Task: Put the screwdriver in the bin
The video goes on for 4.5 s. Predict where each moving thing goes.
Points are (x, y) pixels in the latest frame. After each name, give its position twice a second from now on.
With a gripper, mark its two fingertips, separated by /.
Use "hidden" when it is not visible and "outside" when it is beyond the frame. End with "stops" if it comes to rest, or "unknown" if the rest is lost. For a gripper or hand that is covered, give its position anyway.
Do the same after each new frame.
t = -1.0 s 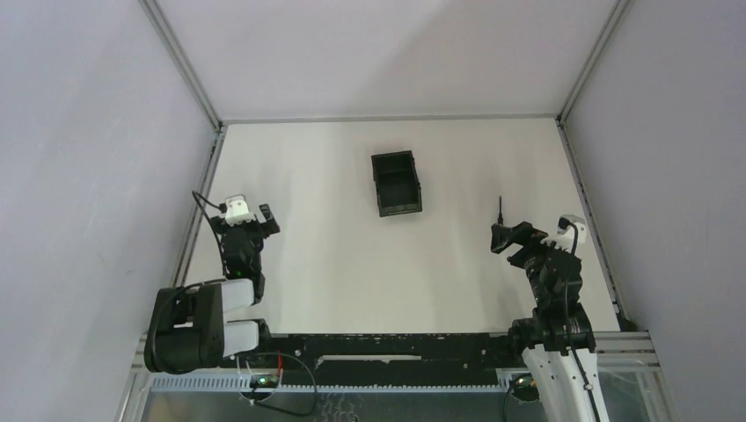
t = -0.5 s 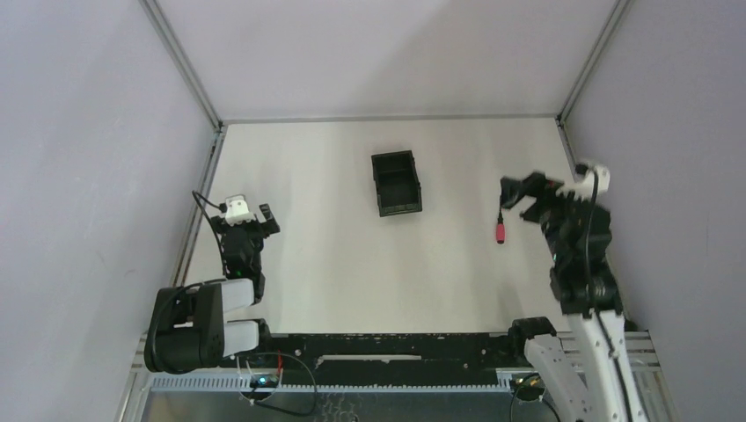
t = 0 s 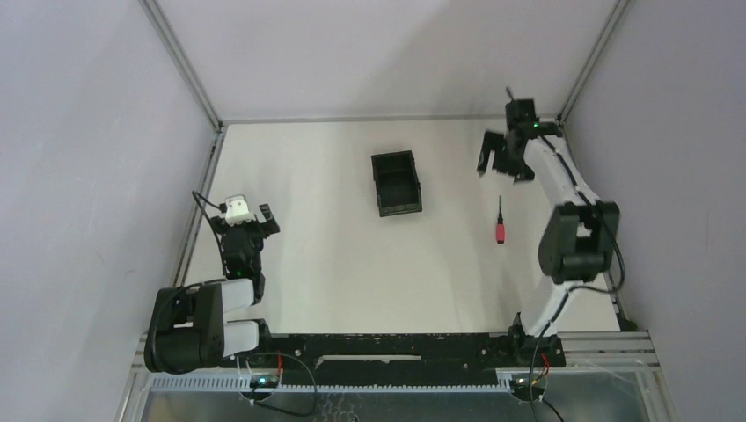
red-handled screwdriver: (500, 220) (497, 219) (508, 180) (496, 175) (408, 169) (394, 182) (397, 190) stops
right gripper: (480, 175)/(514, 181) (493, 221)/(500, 222) (505, 181)/(512, 182) (491, 176)/(499, 177) (406, 171)/(413, 169) (391, 184)/(398, 180) (386, 181)/(405, 175) (399, 178)/(424, 173) (436, 219)/(459, 219) (457, 245)/(479, 251)

